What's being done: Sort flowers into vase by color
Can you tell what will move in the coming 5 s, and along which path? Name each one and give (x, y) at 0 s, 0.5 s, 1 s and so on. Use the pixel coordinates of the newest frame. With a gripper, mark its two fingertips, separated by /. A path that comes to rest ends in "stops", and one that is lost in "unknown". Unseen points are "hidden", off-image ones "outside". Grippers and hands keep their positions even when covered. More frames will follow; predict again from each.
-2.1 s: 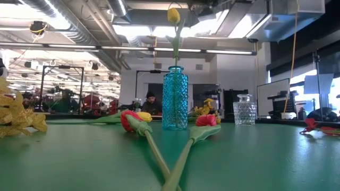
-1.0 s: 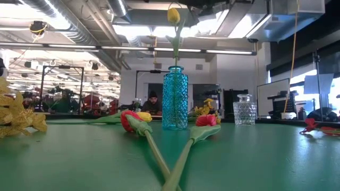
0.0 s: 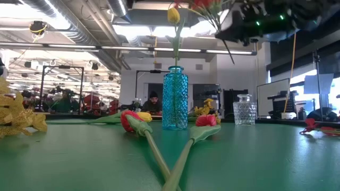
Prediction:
red flower sprig: (210, 19) (223, 30) (228, 42) (224, 54) (221, 65) (219, 76) (219, 78) (219, 78) (219, 78) (222, 73) (229, 69)
robot's left gripper: outside (144, 15)/(146, 11) (144, 22)/(146, 17) (145, 21)/(146, 17) (144, 25)/(145, 21) stops
robot's right gripper: (216, 36)/(216, 36) (232, 54)/(232, 54) (229, 66)/(230, 66) (228, 78)/(229, 79) (232, 81)/(237, 81) (237, 61)/(243, 64) (233, 59)/(239, 64) (220, 63)/(226, 64) (219, 71)/(224, 73) (223, 68)/(223, 68) (233, 62)/(233, 62)

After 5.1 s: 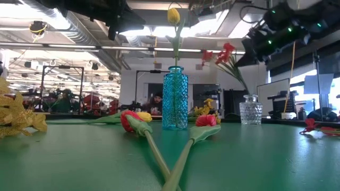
red flower sprig: (230, 68) (234, 67) (231, 65) (223, 65) stops
clear glass vase: (251, 111) (251, 111) (249, 111) (241, 111) (240, 111) (243, 111) stops
robot's left gripper: (144, 27)/(145, 23) (144, 27)/(145, 23) (144, 27)/(145, 22) (144, 27)/(145, 22) (143, 27)/(145, 23) (144, 26)/(145, 22) (144, 26)/(145, 22) (143, 30)/(144, 27) (141, 35)/(143, 31) (141, 35)/(143, 30) (140, 39)/(141, 35)
robot's right gripper: (235, 65)/(235, 65) (241, 66)/(241, 66) (237, 63)/(237, 63) (230, 65)/(230, 65) (225, 65)/(225, 65) (226, 69)/(228, 70) (236, 65)/(240, 71) (253, 45)/(251, 59) (316, 55)/(318, 72) outside outside

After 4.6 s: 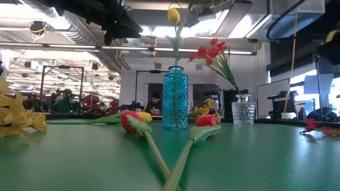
red flower sprig: (325, 129) (326, 129) (327, 126) (307, 85) (278, 35) (269, 31) (235, 25) (244, 20) (249, 33) (244, 53) (247, 61)
robot's left gripper: (141, 35)/(143, 31) (139, 39)/(141, 36) (138, 41)/(140, 38) (138, 41)/(140, 37) (139, 40)/(140, 37) (138, 41)/(140, 38) (138, 41)/(140, 38) (137, 44)/(139, 40) stops
robot's right gripper: outside outside outside outside (268, 33)/(269, 34) (267, 34)/(267, 34) (223, 20)/(223, 20) (238, 10)/(238, 10) (244, 32)/(244, 32) (238, 52)/(238, 52) (240, 53)/(246, 54)

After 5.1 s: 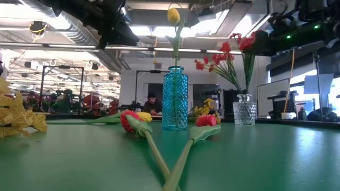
red flower sprig: (248, 62) (257, 64) (259, 64) stops
red tulip: (192, 143) (192, 143) (192, 143) (192, 143) (192, 143) (192, 143) (192, 143) (192, 143) (192, 143) (188, 145) (181, 146)
robot's left gripper: (137, 44)/(139, 40) (136, 44)/(138, 41) (135, 46)/(137, 43) (129, 55)/(132, 52) (120, 59)/(123, 54) (123, 34)/(124, 25) (151, 46)/(154, 32) (180, 86)/(191, 78) (182, 118)/(195, 114) (198, 129)/(211, 127) (196, 142)/(201, 141)
robot's right gripper: (242, 51)/(249, 53) (251, 53)/(260, 59) (255, 52)/(263, 60) (275, 51)/(284, 65) (293, 41)/(297, 63) (303, 42)/(305, 66) (282, 23)/(280, 49) (279, 24)/(278, 48) (278, 25)/(278, 49) stops

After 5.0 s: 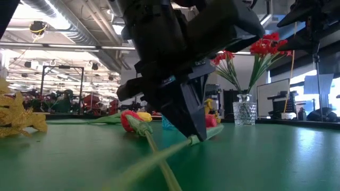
robot's left gripper: (196, 142)/(201, 141) outside outside outside outside outside outside outside outside outside outside
robot's right gripper: (277, 27)/(278, 50) (276, 13)/(272, 39) outside outside outside outside outside outside outside stops

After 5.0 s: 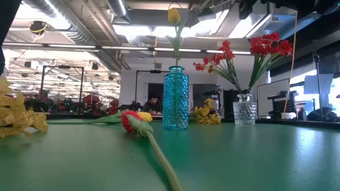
red tulip: hidden hidden hidden hidden hidden (237, 36) (236, 47) (236, 57) (235, 64) stops
robot's left gripper: outside outside outside outside outside (139, 18)/(141, 14) (138, 21)/(140, 18) (138, 23)/(140, 20) (134, 31)/(136, 28) (107, 88)/(109, 87) (83, 119)/(85, 121)
robot's right gripper: outside outside outside (237, 8)/(237, 8) (236, 33)/(236, 33) (238, 33)/(238, 33) (232, 49)/(232, 49) (237, 48)/(241, 48) (238, 23)/(243, 30) outside outside

